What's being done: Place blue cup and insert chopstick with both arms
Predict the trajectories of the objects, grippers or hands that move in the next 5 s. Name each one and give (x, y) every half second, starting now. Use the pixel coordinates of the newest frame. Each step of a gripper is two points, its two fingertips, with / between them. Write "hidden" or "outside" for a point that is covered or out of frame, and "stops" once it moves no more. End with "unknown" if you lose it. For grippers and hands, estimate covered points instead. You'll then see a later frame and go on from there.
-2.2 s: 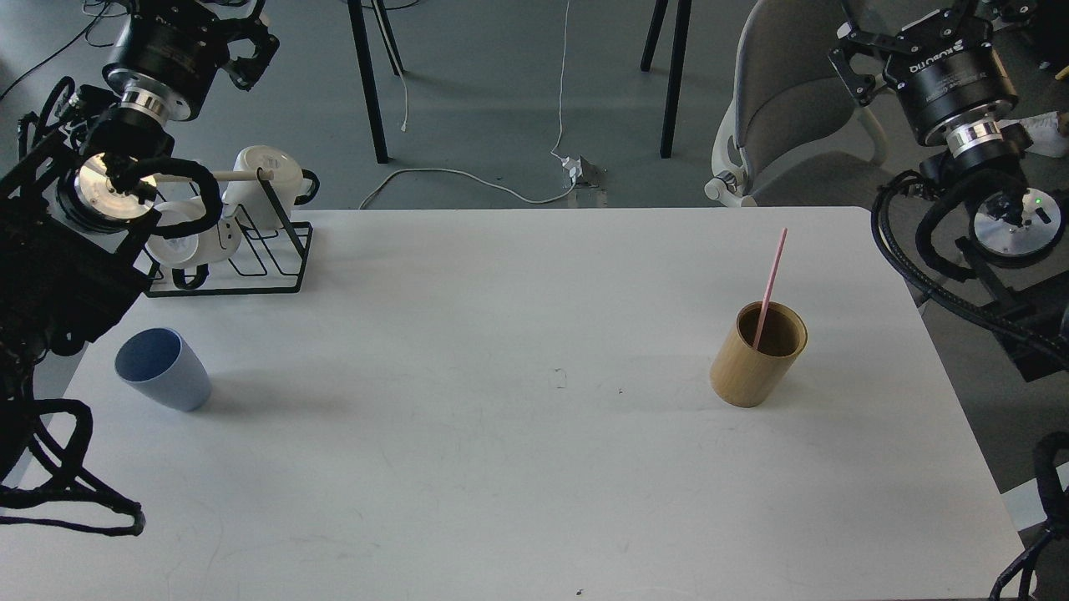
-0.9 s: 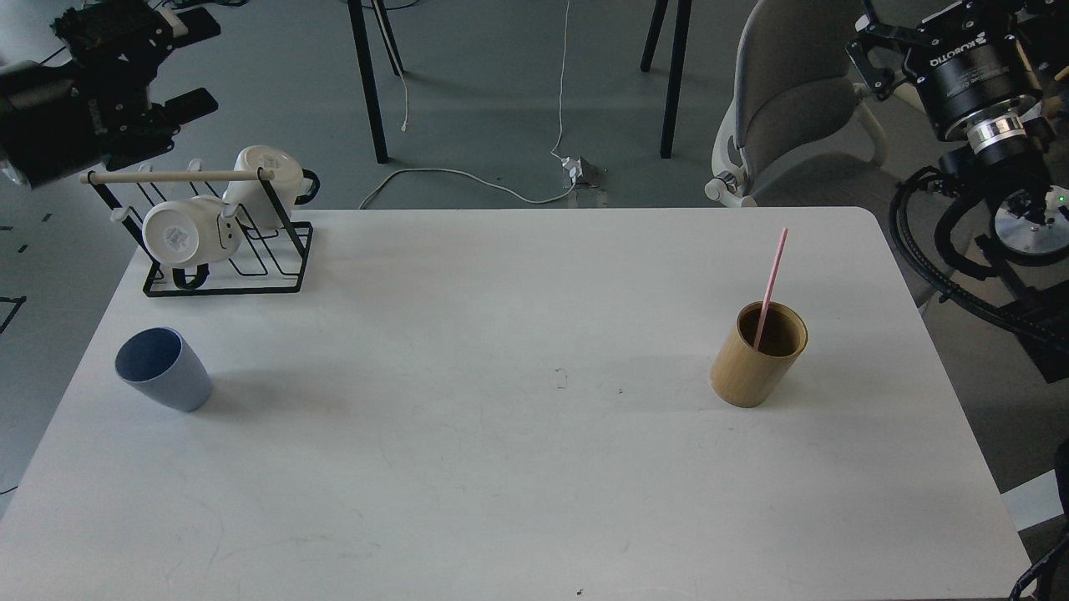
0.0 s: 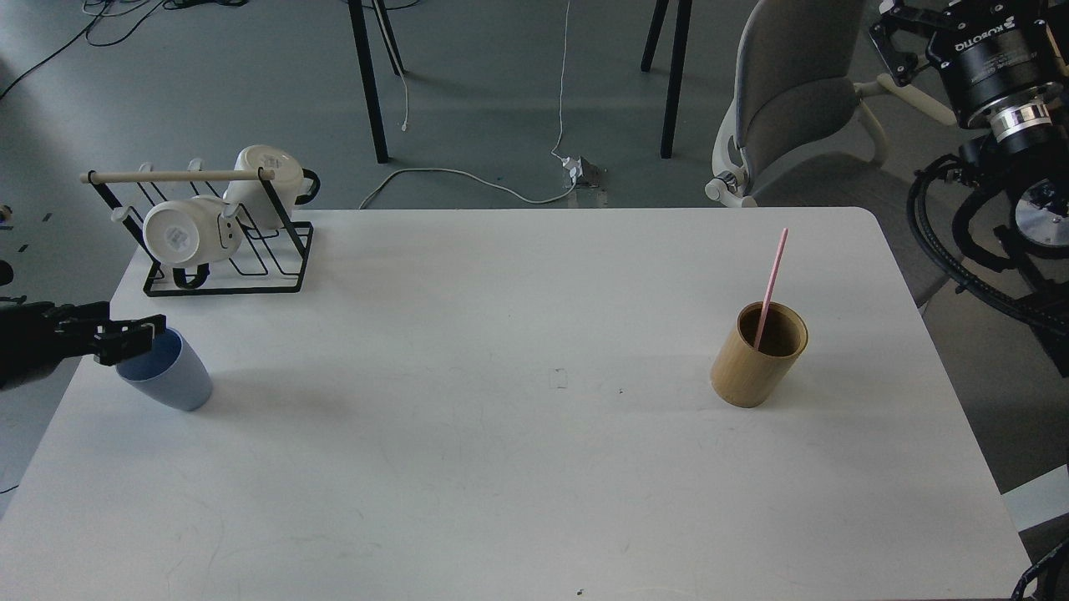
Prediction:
blue cup: (164, 369) (168, 370) (193, 348) (298, 282) (481, 267) (570, 362) (547, 366) stops
robot's left gripper: (153, 322)/(102, 311) (150, 341)/(115, 336) (148, 351)/(146, 351) (249, 253)/(249, 253) (505, 229)/(505, 228) (555, 342)/(554, 341) (534, 343)/(531, 339) (542, 348)/(530, 335) (577, 203)/(525, 199) outside/(422, 60) (208, 11)/(291, 62)
robot's right gripper: outside outside outside outside outside outside outside outside outside (856, 29)/(873, 87) (784, 188)/(832, 195)

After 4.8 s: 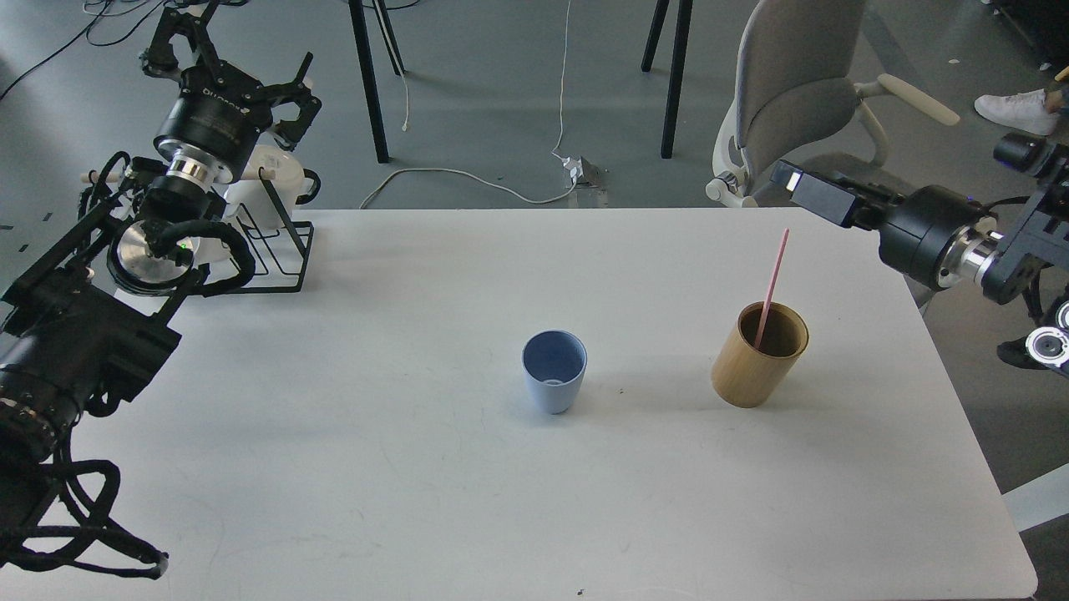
pink chopstick: (767, 304) (767, 304) (771, 302) (775, 300) (764, 287) (678, 279) (593, 272) (556, 289) (555, 324) stops
robot's left gripper: (228, 6)/(310, 60) (180, 27)/(264, 75) (182, 31)/(265, 79) (178, 28)/(262, 75) (173, 21)/(258, 68) (175, 13)/(260, 62) stops
robot's right gripper: (772, 166)/(822, 176) (758, 246)/(798, 249) (735, 269)/(760, 270) (755, 269)/(756, 269) (813, 202)/(813, 202) (659, 80)/(659, 80) (552, 207)/(552, 207) (543, 246)/(551, 246) (536, 258)/(565, 255) (598, 54)/(639, 92) outside/(789, 2)

